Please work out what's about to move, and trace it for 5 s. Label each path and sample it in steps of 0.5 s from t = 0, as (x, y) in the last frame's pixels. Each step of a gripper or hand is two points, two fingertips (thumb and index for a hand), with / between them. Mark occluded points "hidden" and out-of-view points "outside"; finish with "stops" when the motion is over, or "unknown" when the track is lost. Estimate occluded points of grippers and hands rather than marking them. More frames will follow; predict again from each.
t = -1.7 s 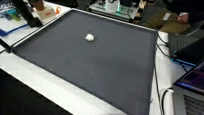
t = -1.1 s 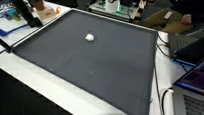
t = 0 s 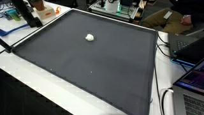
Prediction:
hand on the left: outside outside (173, 1)/(169, 1) outside outside outside (172, 4)/(168, 7) (171, 0)/(168, 1) (170, 1)/(167, 2) (169, 1)/(166, 2) outside
gripper: (88, 4)/(102, 7) (89, 7)/(102, 10) (90, 15)/(101, 19) (82, 12)/(92, 18) (83, 14)/(93, 20) (81, 13)/(92, 18) (84, 17)/(96, 21) (83, 18)/(95, 22) (85, 21)/(96, 25) (86, 25)/(98, 28) (83, 26)/(94, 30)

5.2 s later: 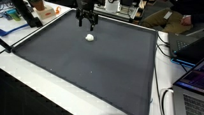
white VR controller: hidden hidden hidden hidden hidden hidden hidden (170, 1) (167, 4) (165, 9) (169, 5)
hand on the left: outside outside outside outside outside outside outside outside (167, 2)/(161, 5) (166, 6)/(160, 10) (169, 3)/(164, 6)
gripper: (81, 27)/(92, 31) (80, 28)/(91, 32) (80, 28)/(90, 32) (75, 25)/(86, 28) (73, 25)/(84, 28) (66, 22)/(78, 25) (71, 20)/(84, 23) (72, 21)/(85, 23) (69, 20)/(81, 23) (68, 24)/(80, 27) (68, 25)/(80, 29)

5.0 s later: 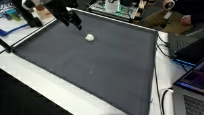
white plastic scraper: (187, 17) (187, 17) (187, 17) (187, 17) (187, 17) (187, 17) (187, 17) (187, 17) (187, 17) (186, 17) (182, 17)
white VR controller: (169, 5) (163, 12) (164, 18) (166, 11) (169, 9) (168, 11) (168, 13) hidden hidden hidden hidden
hand on the left: (169, 3)/(164, 6) (165, 9)/(159, 13) (165, 14)/(159, 18) (166, 8)/(161, 12) (168, 6)/(163, 10) (168, 7)/(163, 12) (168, 9)/(163, 13) outside outside outside outside
gripper: (68, 25)/(80, 29) (68, 27)/(80, 30) (69, 32)/(80, 36) (75, 35)/(85, 40) (76, 35)/(86, 40) (79, 37)/(89, 42) (81, 36)/(91, 40) (83, 36)/(93, 40) (77, 36)/(87, 42) (78, 38)/(89, 45) (86, 32)/(99, 37)

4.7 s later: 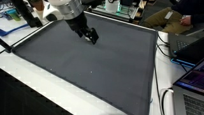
white plastic scraper: (186, 18) (181, 17) (175, 17) (168, 13) (160, 8) (143, 8) (120, 15) (115, 14) (112, 12) (109, 10) (109, 10)
hand on the right: (180, 20)/(180, 23) (176, 19)/(175, 23) (172, 18)/(171, 22) (167, 15)/(166, 19) (161, 11)/(160, 15) (143, 15)/(140, 18) (120, 22)/(116, 25) (117, 21)/(114, 24) (117, 20)/(114, 23) (116, 19)/(114, 22) outside
gripper: (82, 36)/(94, 43) (86, 31)/(99, 36) (91, 29)/(103, 34) (102, 17)/(113, 23) (104, 13)/(114, 19) (104, 14)/(115, 19) (106, 11)/(118, 14) (105, 8)/(116, 9) (107, 9)/(111, 10) (108, 9)/(108, 9) (108, 9)/(108, 9)

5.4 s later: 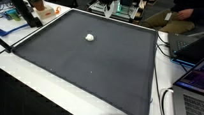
white plastic scraper: (109, 10) (109, 12) (105, 11) (100, 14) (95, 16) (91, 16) (90, 21) (92, 24) (92, 25) (90, 28) (90, 30)
hand on the right: (178, 12)/(176, 17) (181, 18)/(180, 22) stops
gripper: (107, 9)/(108, 9) (107, 12)/(107, 12) (102, 12)/(102, 12) (99, 13)/(100, 14) (91, 15)/(92, 16) (89, 16)/(89, 16) (89, 22)/(89, 22) (90, 24)/(90, 24) (90, 25)/(91, 25) (88, 29)/(88, 29) (89, 30)/(89, 31)

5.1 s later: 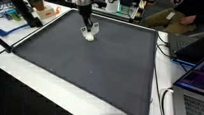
white plastic scraper: (90, 30) (91, 31) (90, 31) (89, 31) (88, 31) (89, 29) (89, 27) (88, 27) (90, 29) (92, 31) (90, 31)
white VR controller: (177, 1) (173, 2) (170, 2) hidden (173, 0) hidden hidden hidden hidden hidden hidden
hand on the left: (176, 1)/(172, 2) (173, 1)/(169, 3) (170, 1)/(165, 3) outside (171, 0)/(168, 2) outside outside outside outside (175, 0)/(172, 2) outside
gripper: (89, 31)/(89, 31) (89, 32)/(89, 32) (88, 31)/(88, 32) (88, 31)/(88, 32) (87, 31)/(87, 32) (87, 32)/(87, 32) (87, 28)/(87, 28) (85, 27)/(85, 28) (89, 30)/(89, 30) (91, 33)/(91, 33) (89, 30)/(89, 30)

